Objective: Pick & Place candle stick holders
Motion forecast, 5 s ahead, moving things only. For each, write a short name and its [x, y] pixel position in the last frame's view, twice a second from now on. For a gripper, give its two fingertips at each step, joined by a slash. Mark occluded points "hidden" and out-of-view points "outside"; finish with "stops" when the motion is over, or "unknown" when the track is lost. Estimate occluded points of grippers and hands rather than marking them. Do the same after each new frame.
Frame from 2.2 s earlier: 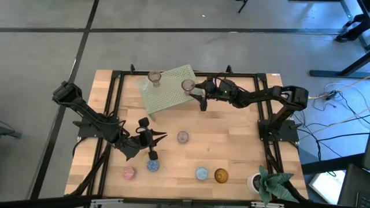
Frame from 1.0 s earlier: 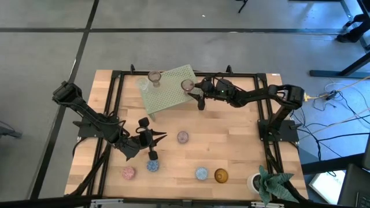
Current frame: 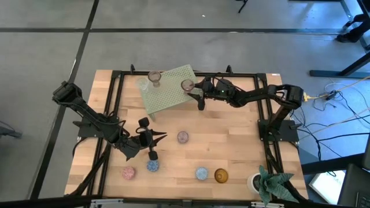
robot's right gripper: [187, 93]/[190, 85] [186, 92]/[189, 84] [186, 92]/[188, 84] [186, 92]/[188, 84] [186, 92]/[188, 84] [186, 92]/[188, 85] [186, 91]/[187, 87] [186, 91]/[187, 87] [186, 90]/[187, 86] [186, 87]/[187, 83] [185, 83]/[186, 79]

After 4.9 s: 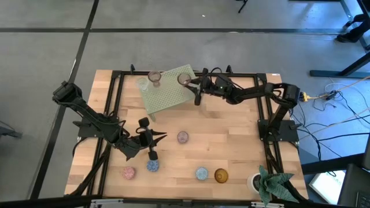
pink glass candle holder: [184, 81] [182, 78] [177, 76] [173, 75] [172, 75] [172, 77] stops
robot's right gripper: [184, 84]/[186, 80] [184, 81]/[186, 77] [179, 76]/[181, 72] [173, 77]/[174, 73] [173, 79]/[174, 76] [173, 81]/[174, 77] [173, 83]/[174, 79] [174, 85]/[175, 80] [174, 85]/[176, 79] [175, 86]/[177, 80] [178, 88]/[179, 82]

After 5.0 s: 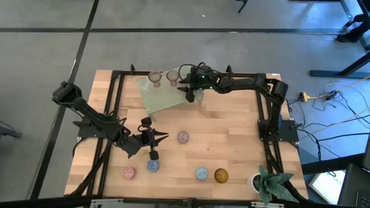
robot's right gripper: [178, 88]/[179, 82] [181, 88]/[181, 84] [180, 85]/[180, 85] [193, 88]/[193, 88] [201, 83]/[201, 83] [186, 80]/[186, 80] [179, 81]/[179, 81] [178, 80]/[178, 80] stops

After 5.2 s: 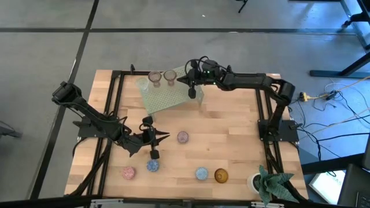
amber glass candle holder: [221, 176] [221, 176] [221, 176] [221, 176] [221, 175] [222, 168] [217, 144] [209, 121] [200, 98] [193, 79] [191, 80]
robot's left gripper: [169, 134]/[170, 135] [170, 132]/[170, 133] [172, 125]/[173, 129] [173, 126]/[173, 129] [175, 128]/[175, 132] [175, 130]/[175, 134] [174, 135]/[174, 139] stops
robot's right gripper: [177, 79]/[177, 79] [198, 98]/[198, 98] [216, 137]/[216, 130] [224, 172]/[225, 166] [224, 171]/[225, 166] [223, 167]/[223, 166] [216, 135]/[215, 134] [201, 87]/[201, 86] [194, 75]/[195, 74] [195, 78]/[195, 78] [192, 80]/[193, 79]

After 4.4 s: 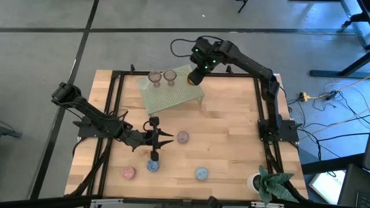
amber glass candle holder: [193, 79] [191, 80] [190, 81] [188, 82] stops
robot's right gripper: [196, 77]/[196, 76] [192, 80]/[193, 79] [192, 80]/[194, 79] [191, 79]/[193, 77] [189, 78]/[191, 76] [188, 75]/[190, 73] [197, 74]/[198, 72] [202, 96]/[202, 96] [197, 101]/[197, 101] [188, 97]/[188, 97] [185, 91]/[185, 91]

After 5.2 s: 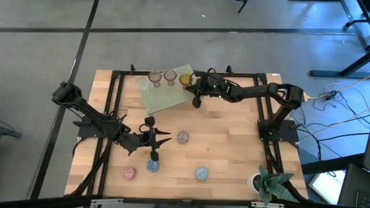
amber glass candle holder: [186, 81] [186, 77] [186, 76] [186, 76] [186, 76] [186, 75] [186, 73] stops
robot's right gripper: [185, 88]/[185, 88] [188, 82]/[188, 82] [187, 85]/[187, 85] [185, 86]/[185, 86] [182, 85]/[182, 85] [183, 82]/[183, 82] [185, 79]/[185, 79] [185, 78]/[185, 78] [185, 76]/[185, 76] [180, 86]/[180, 86] [175, 89]/[175, 89]

